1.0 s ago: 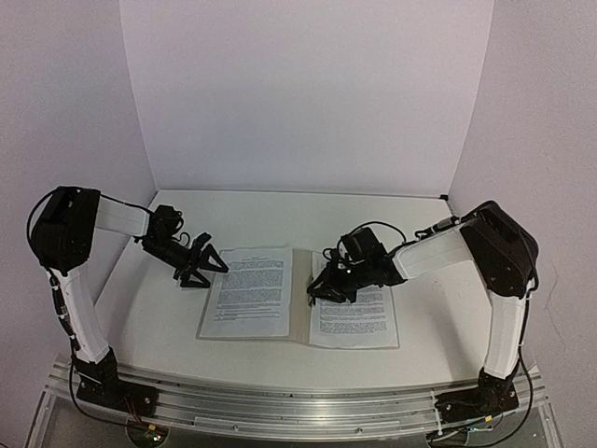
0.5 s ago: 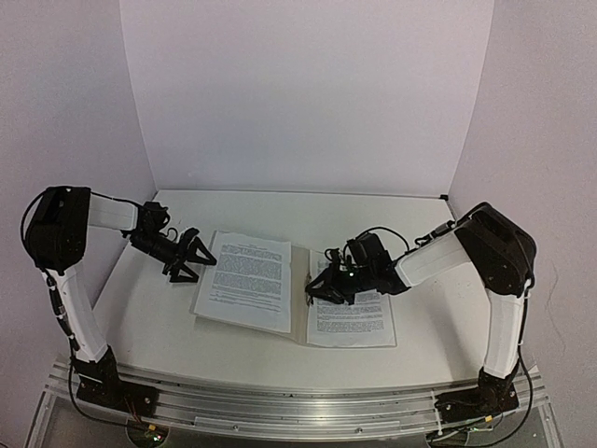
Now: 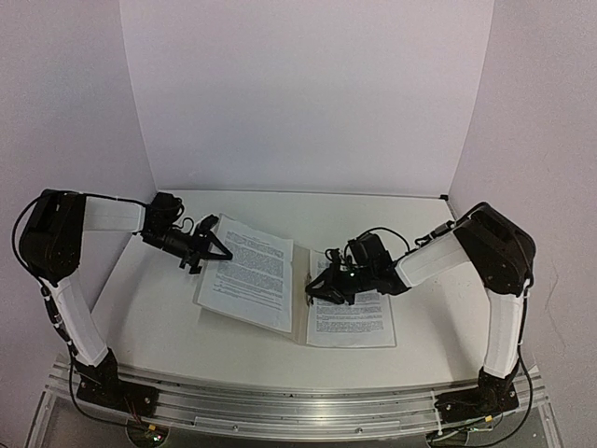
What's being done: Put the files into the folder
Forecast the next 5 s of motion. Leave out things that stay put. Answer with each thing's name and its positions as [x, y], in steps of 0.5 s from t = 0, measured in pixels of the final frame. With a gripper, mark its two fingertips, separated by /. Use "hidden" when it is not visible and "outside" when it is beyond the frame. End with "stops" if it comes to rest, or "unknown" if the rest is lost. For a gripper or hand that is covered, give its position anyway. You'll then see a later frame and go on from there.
beige folder: [297, 288] [297, 288] [306, 288] [318, 288] [315, 283] [309, 286] stops
printed paper sheet: [248, 275] [251, 274] [261, 274] [275, 271] [287, 264] [306, 285] hidden hidden hidden hidden hidden
printed paper sheet: [350, 299] [348, 300] [356, 301] [362, 301] [332, 295] [314, 293] hidden hidden hidden hidden hidden
robot's left gripper: [221, 269]/[231, 257] [228, 256]/[232, 252] [238, 252]/[244, 250] [256, 245]/[262, 243] [295, 240]/[301, 241] [312, 252]/[318, 252] [284, 244]/[293, 246] [252, 300]/[262, 303] [262, 304]/[271, 308] [260, 293]/[269, 297] [208, 217]/[225, 219]
robot's right gripper: [309, 292]/[314, 296] [305, 288]/[317, 295] [340, 261]/[357, 272] [384, 291]/[411, 304] [363, 282]/[383, 297] [342, 280]/[361, 296] [378, 262]/[398, 270] [348, 276]/[367, 287] [338, 266]/[356, 276] [339, 264]/[359, 276] [397, 190]/[428, 204]

